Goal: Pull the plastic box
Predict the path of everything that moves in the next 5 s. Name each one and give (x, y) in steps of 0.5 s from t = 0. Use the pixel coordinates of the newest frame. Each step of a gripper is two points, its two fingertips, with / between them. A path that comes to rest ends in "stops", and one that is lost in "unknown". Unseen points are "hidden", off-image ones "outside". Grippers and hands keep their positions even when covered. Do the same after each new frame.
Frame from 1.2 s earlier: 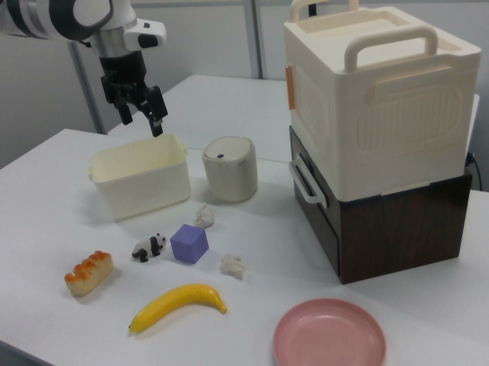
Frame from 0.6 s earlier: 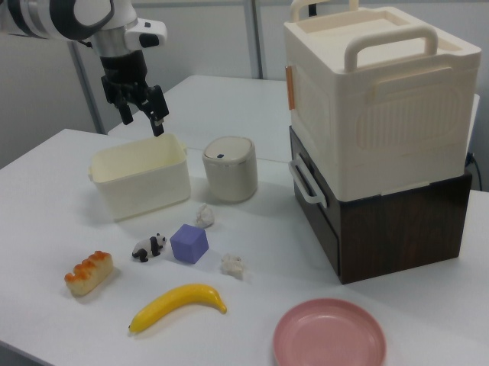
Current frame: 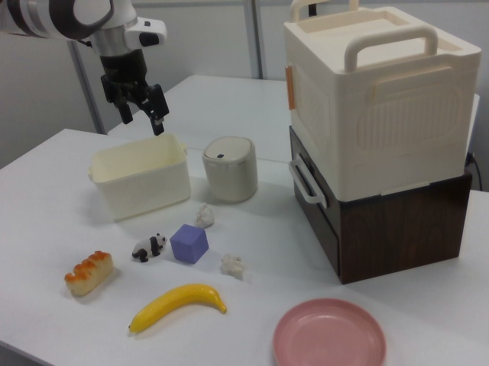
cream plastic box: (141, 177) (141, 177) (141, 177) (141, 177) (141, 177) (141, 177) (141, 178) (141, 179) (141, 181) (142, 188) (143, 194)
gripper: (159, 134)/(131, 124) (165, 126)/(136, 116) (149, 126)/(111, 129) (140, 138)/(105, 144) (155, 163)/(121, 173) (157, 163)/(125, 174) (159, 165)/(127, 177) (159, 167)/(128, 180) (159, 175)/(128, 188) (160, 185)/(127, 198) (161, 191)/(127, 204)

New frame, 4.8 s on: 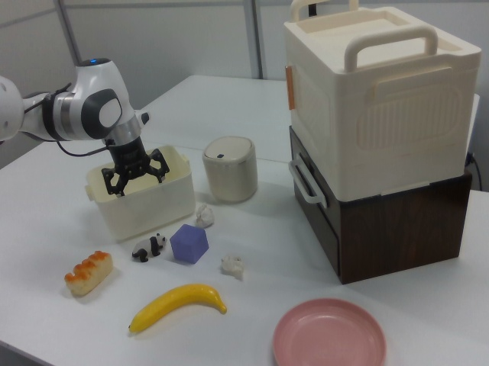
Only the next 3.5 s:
gripper: (161, 190)/(128, 204) (162, 194)/(129, 207) (161, 173)/(127, 180) (163, 150)/(136, 144) (178, 142)/(156, 131) (178, 140)/(156, 128) (175, 142)/(153, 130) (171, 141)/(148, 128)

